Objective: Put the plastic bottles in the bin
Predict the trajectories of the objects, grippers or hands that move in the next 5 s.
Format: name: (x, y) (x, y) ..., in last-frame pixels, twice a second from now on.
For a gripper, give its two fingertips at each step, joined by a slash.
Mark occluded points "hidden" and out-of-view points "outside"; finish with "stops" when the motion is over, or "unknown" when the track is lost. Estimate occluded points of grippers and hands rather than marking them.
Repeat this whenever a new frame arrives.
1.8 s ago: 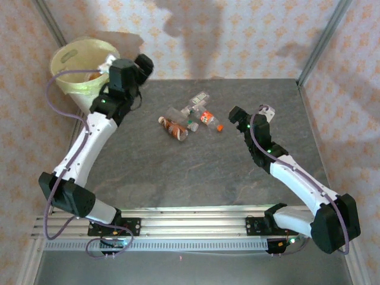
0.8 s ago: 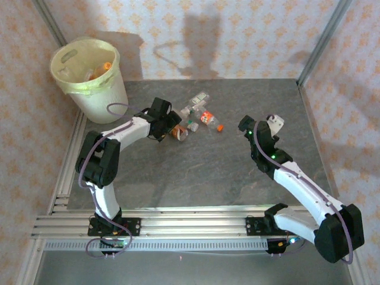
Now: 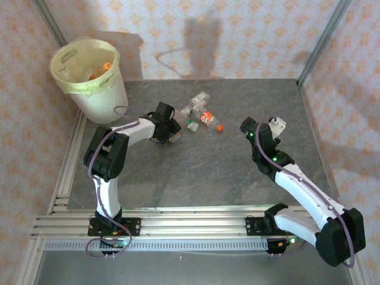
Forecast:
brown-labelled bottle: (166, 129) (152, 110) (109, 62) (81, 48) hidden hidden hidden (85, 75) stops
robot's left gripper: (168, 137)/(177, 129) (154, 122)/(164, 116) (112, 79)/(124, 72) (83, 63)/(95, 54) (74, 61)/(89, 44) (80, 62)/(96, 44) (114, 63)/(134, 51) (123, 98)/(141, 86) (126, 116)/(143, 103) (129, 117)/(144, 104) (135, 116)/(150, 103)
robot's right gripper: (252, 120)/(269, 133) (234, 121)/(253, 127) (212, 116)/(231, 118) (217, 116)/(236, 118) (220, 117)/(239, 119) (223, 117)/(243, 121) (213, 125)/(233, 124) (212, 127)/(227, 121) (207, 125)/(218, 117) (208, 128)/(216, 122) (213, 130)/(220, 125)

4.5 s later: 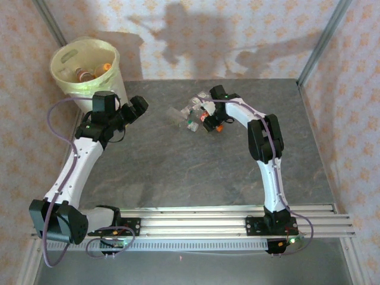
clear bottle with orange label and cap: (207, 118) (211, 120) (203, 115) (191, 113) (181, 113) (173, 108) (142, 85) (98, 60) (85, 50) hidden hidden
robot's left gripper: (129, 117)/(144, 104) (135, 116)/(150, 103) (159, 114)/(172, 104) (171, 113)/(184, 104) (177, 108)/(187, 103) (171, 105)/(178, 102) (130, 76)/(140, 70) (83, 56)/(91, 46) (71, 37)/(77, 26) (69, 63)/(70, 40) (78, 58)/(84, 34)
robot's right gripper: (208, 128)/(216, 122) (213, 130)/(220, 125) (206, 126)/(215, 121) (183, 121)/(189, 118) (176, 123)/(181, 121) (174, 120)/(184, 118) (188, 109)/(206, 108) (209, 112)/(229, 113) (216, 116)/(236, 118) (220, 113)/(241, 116) (222, 112)/(243, 117)

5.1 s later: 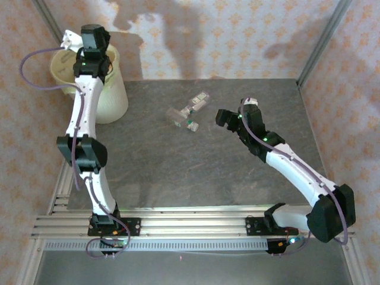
clear bottle with green neck band: (181, 119) (181, 119) (181, 119) (181, 119) (180, 122) (178, 124) (176, 130) (171, 140) (169, 147) (170, 149) (171, 151)
robot's left gripper: (85, 56)/(93, 33) (137, 80)/(152, 64) (165, 110)/(183, 100) (164, 116)/(180, 107) (160, 124)/(175, 114) (162, 124)/(175, 116) (161, 120)/(175, 112) (154, 128)/(169, 127) (153, 134)/(172, 134) (152, 145)/(172, 140) (144, 140)/(164, 132)
robot's right gripper: (222, 113)/(242, 118) (221, 113)/(241, 119) (221, 111)/(241, 117) (224, 111)/(245, 117) (224, 112)/(245, 117) (224, 112)/(245, 117) (224, 112)/(245, 118) (225, 113)/(246, 119) (226, 113)/(247, 119) (226, 116)/(247, 121) (214, 128)/(234, 125)

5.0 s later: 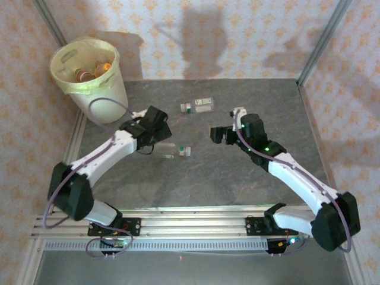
clear bottle with green neck band: (171, 151) (171, 151) (171, 151) (172, 150) (170, 149) (165, 138) (132, 103) (92, 64) (69, 63) (81, 52) (85, 53)
robot's left gripper: (144, 140)/(164, 131) (157, 156)/(168, 138) (162, 155)/(171, 136) (163, 151)/(176, 136) (162, 152)/(175, 144) (161, 141)/(172, 136) (131, 92)/(141, 84) (79, 62)/(89, 51) (57, 67)/(61, 53) (67, 56)/(69, 31) (72, 57)/(79, 33)
robot's right gripper: (213, 129)/(233, 126) (188, 161)/(192, 143) (185, 171)/(185, 152) (185, 171)/(188, 150) (198, 136)/(218, 122) (218, 120)/(241, 119) (219, 119)/(241, 119) (219, 117)/(241, 117) (218, 117)/(241, 117) (220, 118)/(243, 118) (219, 113)/(240, 116)

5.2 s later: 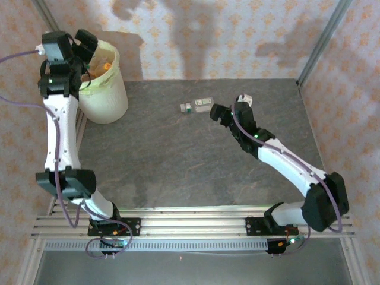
clear bottle with white label: (198, 106) (198, 106) (198, 106) (198, 108) (200, 114) (201, 119) (198, 126) (185, 123) (184, 125) (151, 96) (119, 67)
robot's left gripper: (77, 61)/(88, 38) (125, 106)/(141, 93) (127, 129)/(143, 116) (126, 130)/(143, 118) (126, 132)/(143, 119) (132, 133)/(149, 122) (156, 130)/(174, 128) (173, 117)/(187, 122) (180, 122)/(186, 125) (166, 112)/(176, 113) (112, 68)/(124, 62)
robot's right gripper: (217, 107)/(237, 113) (213, 92)/(227, 106) (205, 93)/(214, 110) (205, 97)/(210, 114) (207, 102)/(210, 114) (212, 108)/(218, 119) (207, 112)/(215, 121) (189, 104)/(198, 108) (184, 104)/(193, 108) (191, 90)/(206, 98) (206, 89)/(222, 100)

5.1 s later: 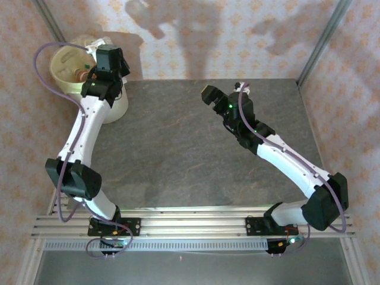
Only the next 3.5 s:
clear bottle with white label: (112, 62) hidden hidden hidden (94, 76) stops
robot's left gripper: (104, 66)/(117, 60) (66, 54)/(76, 43) (63, 58)/(78, 42) (70, 69)/(87, 51) (72, 85)/(92, 69) (91, 132)/(112, 121) (103, 140)/(123, 133) (108, 136)/(128, 131)
robot's right gripper: (208, 89)/(224, 100) (215, 89)/(232, 100) (215, 90)/(233, 101) (222, 89)/(241, 100) (249, 103)/(271, 113) (271, 130)/(291, 140) (259, 130)/(279, 135) (256, 132)/(275, 136)

